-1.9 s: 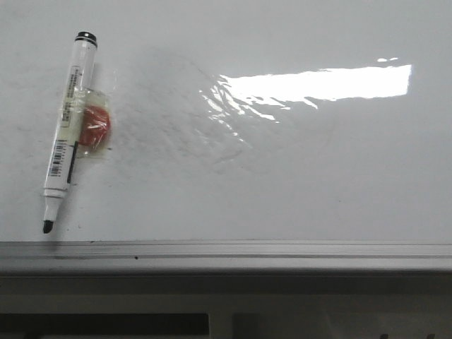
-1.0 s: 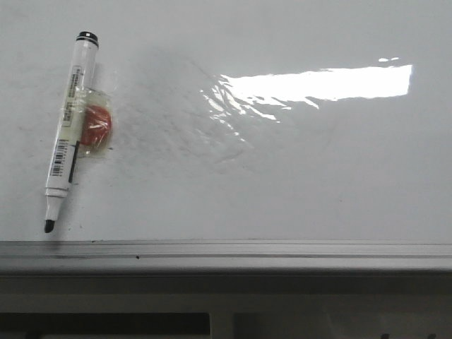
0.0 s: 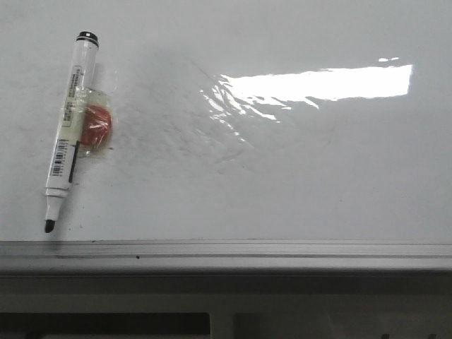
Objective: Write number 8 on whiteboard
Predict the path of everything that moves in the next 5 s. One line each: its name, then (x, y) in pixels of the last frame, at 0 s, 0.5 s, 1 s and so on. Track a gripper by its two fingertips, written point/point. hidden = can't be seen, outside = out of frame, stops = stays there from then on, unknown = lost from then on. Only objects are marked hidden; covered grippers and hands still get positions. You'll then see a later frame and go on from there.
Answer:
white marker with taped red magnet: (69, 131) (69, 131) (69, 131) (69, 131) (69, 131) (69, 131) (69, 131) (69, 131) (93, 129) (146, 93) (166, 82)
left gripper: outside outside outside outside outside outside (56, 134)/(41, 130) (93, 167)/(73, 155) (93, 173)/(75, 159) (143, 143)/(123, 115) (160, 139)/(139, 104)

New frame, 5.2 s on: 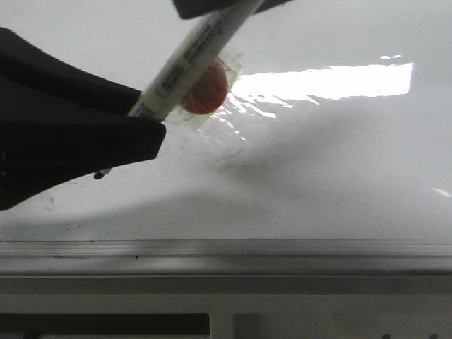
white marker with taped red magnet: (167, 83) (169, 87) (144, 25) (195, 11) (223, 65) (212, 47) (193, 5) (163, 44) (169, 45) (148, 57) (91, 98)
left gripper: (161, 141)/(140, 105) (163, 143)/(138, 94) outside outside outside outside outside (141, 107)/(107, 69) (168, 108)/(138, 79) (152, 115)/(123, 95) (104, 138)/(83, 142)
right gripper: (180, 10)/(230, 10) (156, 49)/(203, 47) outside outside (221, 52)/(260, 52) outside outside (159, 11)/(207, 9) (164, 13)/(212, 10) (175, 10)/(196, 5) (209, 15)/(147, 2)

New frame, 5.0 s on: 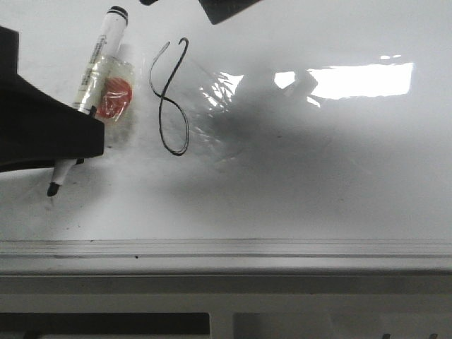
white marker with taped red magnet: (88, 100) (73, 97) (76, 98) stops
left gripper: (102, 138)/(81, 144) (90, 134)/(70, 141) (99, 133)/(74, 144) (108, 127)/(76, 145) outside outside outside outside outside outside outside

